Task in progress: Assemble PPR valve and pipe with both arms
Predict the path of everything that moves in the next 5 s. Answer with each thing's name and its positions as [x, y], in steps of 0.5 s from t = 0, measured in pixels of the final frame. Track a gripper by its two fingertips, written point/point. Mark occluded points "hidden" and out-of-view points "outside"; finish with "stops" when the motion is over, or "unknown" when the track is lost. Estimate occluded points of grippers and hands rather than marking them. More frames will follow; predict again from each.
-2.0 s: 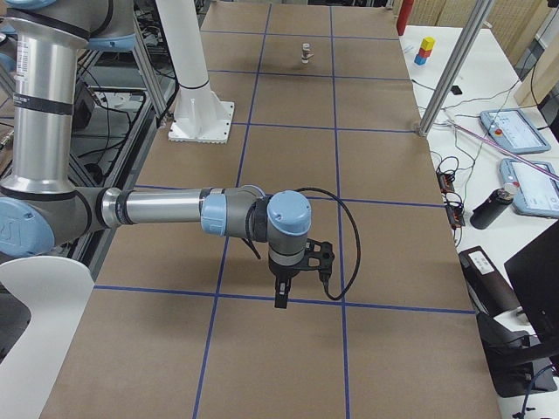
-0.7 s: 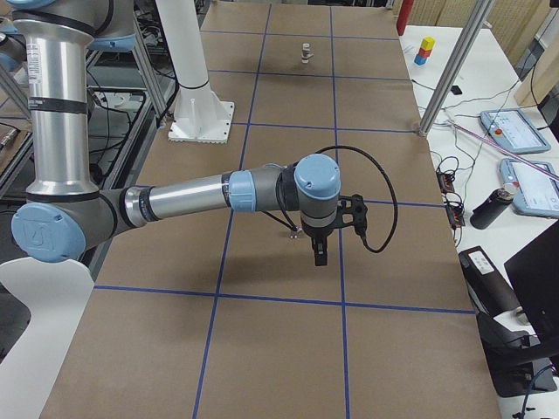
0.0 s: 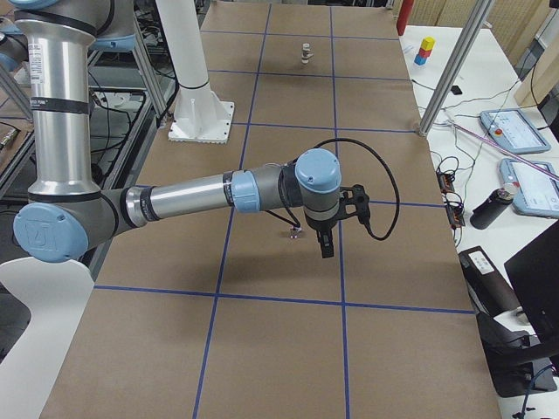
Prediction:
white PPR valve: [307, 53] [307, 53] [307, 53] [307, 53] [307, 53] [307, 53] [308, 53] [309, 53] [311, 54] [320, 64] [316, 82]
robot's left gripper: outside [329, 13]/[325, 16] [321, 38]/[315, 44] [311, 46]/[303, 52] [308, 47]/[301, 53] [309, 49]/[302, 55] [309, 52]/[303, 56] [308, 51]/[304, 54] [313, 53]/[311, 56] [320, 62]/[320, 66] [313, 76]/[315, 81]

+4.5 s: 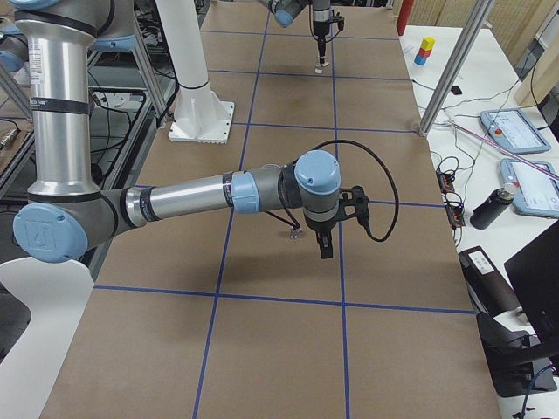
white PPR valve: [320, 64] [316, 81] [313, 99] [310, 114] [307, 116] [304, 118] stops
robot's left gripper: [320, 62]/[320, 66] [313, 76]/[315, 81] [311, 98]/[315, 103] [306, 112]/[309, 118] [302, 115]/[305, 121] [302, 115]/[305, 121] [302, 115]/[305, 122] [301, 112]/[305, 121] [299, 92]/[302, 103] [304, 52]/[301, 64] [318, 13]/[311, 23]
robot's right gripper: [320, 222]/[326, 252] [320, 222]/[325, 253] [320, 222]/[325, 253] [320, 222]/[325, 253] [319, 223]/[325, 253] [319, 223]/[325, 253] [319, 223]/[325, 253] [319, 223]/[325, 253] [319, 222]/[325, 253] [320, 216]/[327, 246] [320, 203]/[326, 232]

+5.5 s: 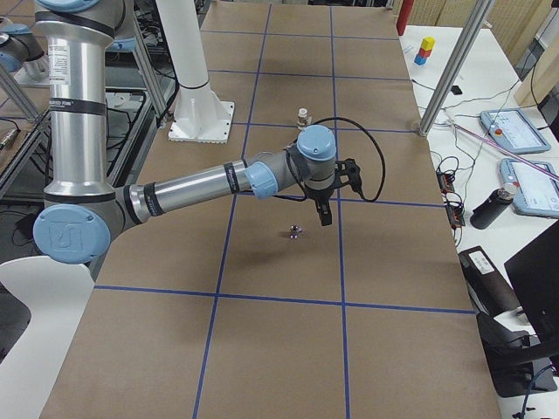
small metal pipe fitting: [295, 231] [295, 231] [295, 231] [295, 231] [295, 231] [295, 231] [297, 228] [299, 223] [302, 211] [317, 162] [321, 128]
robot's left gripper: outside/[310, 7] outside/[310, 5] outside/[310, 6] outside/[310, 6] outside/[310, 6] outside/[310, 6] outside/[310, 6] outside/[310, 6] outside/[309, 6] outside/[309, 2] outside
robot's right gripper: [317, 196]/[324, 222] [305, 203]/[314, 224] [296, 208]/[306, 229] [293, 215]/[304, 235] [293, 217]/[302, 238] [290, 223]/[298, 241] [290, 226]/[296, 239] [293, 226]/[296, 232] [300, 211]/[302, 217] [320, 160]/[322, 166] [319, 112]/[319, 118]

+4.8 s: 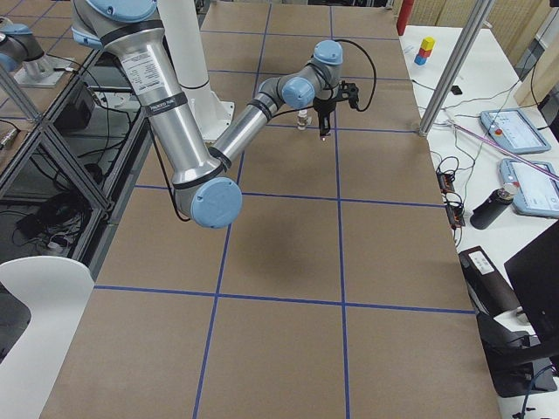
small metal pipe fitting: [324, 135] [317, 119] [310, 102] [307, 99] [306, 102] [304, 104] stops
robot's right gripper: [321, 130]/[322, 136] [314, 99]/[313, 105] [307, 93]/[306, 97] [306, 96]/[305, 101] [305, 100]/[303, 104] stops

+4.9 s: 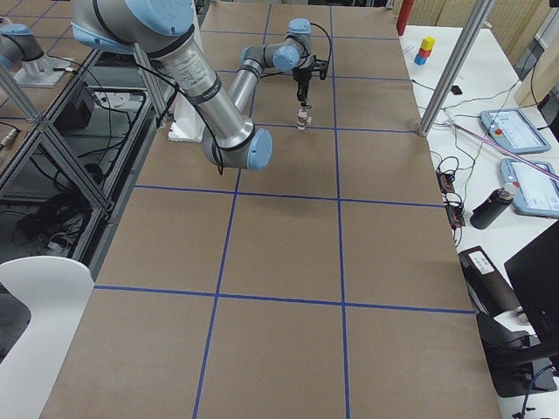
robot's right gripper: [305, 103]/[303, 107] [305, 103]/[303, 107] [304, 103]/[303, 107] [304, 104]/[303, 108] [302, 104]/[301, 108] [301, 105]/[300, 109] [301, 105]/[300, 109] [301, 105]/[300, 109] [302, 105]/[301, 110] [303, 101]/[301, 111] [311, 92]/[308, 106]

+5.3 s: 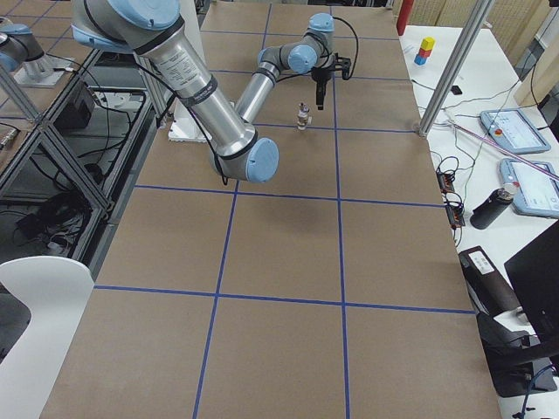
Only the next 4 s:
robot's right gripper: [323, 96]/[321, 111] [340, 124]/[342, 142] [339, 176]/[347, 196] [312, 239]/[320, 265] [280, 276]/[279, 307] [273, 282]/[269, 314] stops

